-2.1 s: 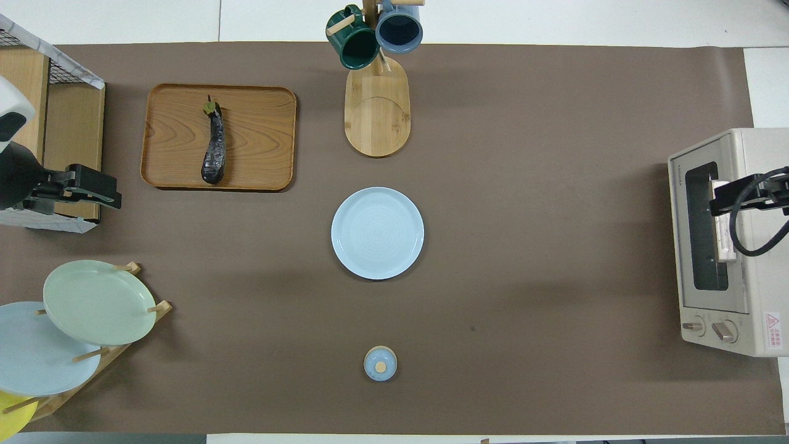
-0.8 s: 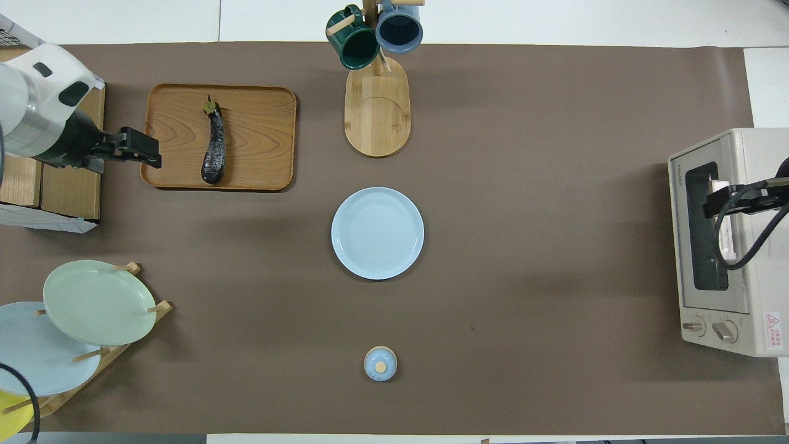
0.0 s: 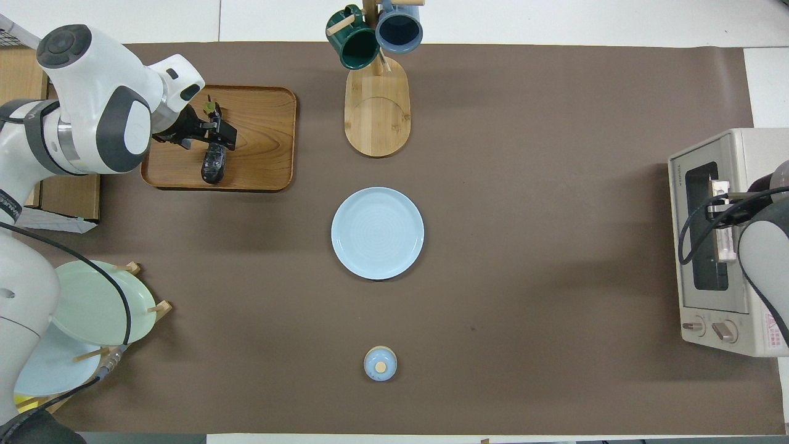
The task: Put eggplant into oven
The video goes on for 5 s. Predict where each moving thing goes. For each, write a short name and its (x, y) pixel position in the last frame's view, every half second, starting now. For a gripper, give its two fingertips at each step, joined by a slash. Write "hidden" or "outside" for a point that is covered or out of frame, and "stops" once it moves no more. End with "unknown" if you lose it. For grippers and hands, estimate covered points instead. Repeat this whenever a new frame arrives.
dark purple eggplant: (215, 143) (215, 143) (215, 143) (212, 135) (257, 147) (343, 193) (374, 228) (375, 233) stops
oven door with glass window: (709, 224) (709, 224) (703, 224) (698, 224) (704, 224) (709, 224) (700, 225) (679, 225) (657, 229) (647, 230) (640, 232)
robot's left gripper: (229, 142)/(188, 142) (236, 153)/(195, 151) (232, 159)/(203, 157) (221, 148)/(202, 147) (273, 160)/(251, 163) (379, 215)/(358, 219) (392, 244)/(372, 246) (394, 245)/(368, 248) (333, 207)/(284, 213) (193, 172)/(139, 176) (150, 198)/(86, 200)
robot's right gripper: (720, 221)/(719, 221) (725, 223)/(725, 223) (685, 222)/(684, 222) (640, 219)/(640, 219) (651, 219)/(651, 219) (720, 226)/(719, 226) (727, 231)/(726, 231) (671, 231)/(670, 231) (619, 224)/(619, 224) (602, 222)/(602, 223) (556, 216)/(555, 216)

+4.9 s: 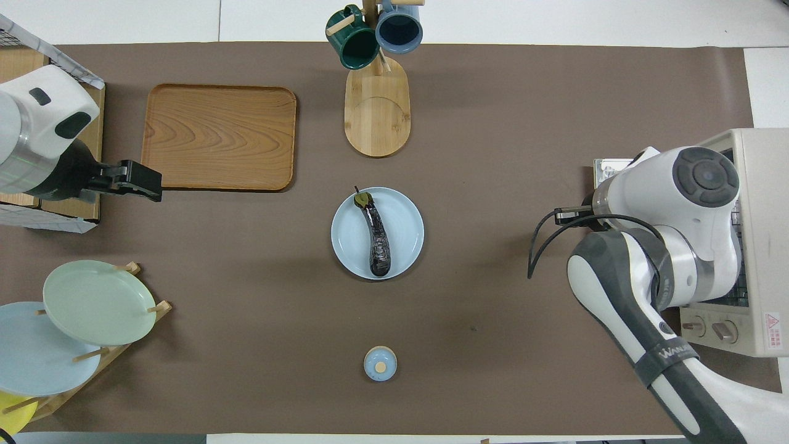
dark purple eggplant: (375, 234) (375, 234) (375, 234) (375, 234) (375, 234) (384, 232) (478, 215) hidden hidden hidden hidden
light blue plate: (377, 233) (377, 233) (377, 233) (377, 233) (378, 233) (389, 230) (476, 213) hidden hidden (705, 237) (708, 241)
robot's left gripper: (156, 190)/(94, 192) (145, 198)/(81, 200) (136, 200)/(72, 203) (128, 199)/(63, 203) stops
robot's right gripper: (573, 220)/(573, 220) (544, 203)/(523, 204) (435, 208)/(401, 213) (337, 225)/(317, 228) (341, 234)/(323, 239) (347, 241)/(346, 242) (441, 209)/(440, 209) (587, 216)/(586, 216) (644, 232)/(643, 232) (661, 238)/(660, 238) (659, 232)/(626, 234)

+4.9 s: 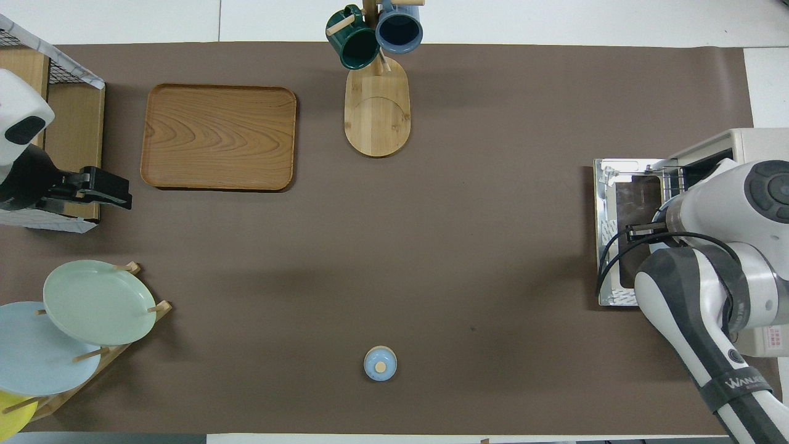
oven door with glass window: (640, 232) (640, 232) (640, 232) (640, 232) hidden hidden (709, 224) stops
robot's right gripper: (664, 235)/(636, 237) (590, 218)/(587, 218) (578, 224)/(577, 224) (590, 224)/(589, 224) (600, 222)/(599, 222) (691, 210)/(691, 210) (733, 208)/(708, 214) (757, 188)/(698, 200) (753, 194)/(693, 208) (771, 199)/(705, 209) (774, 202)/(707, 207)

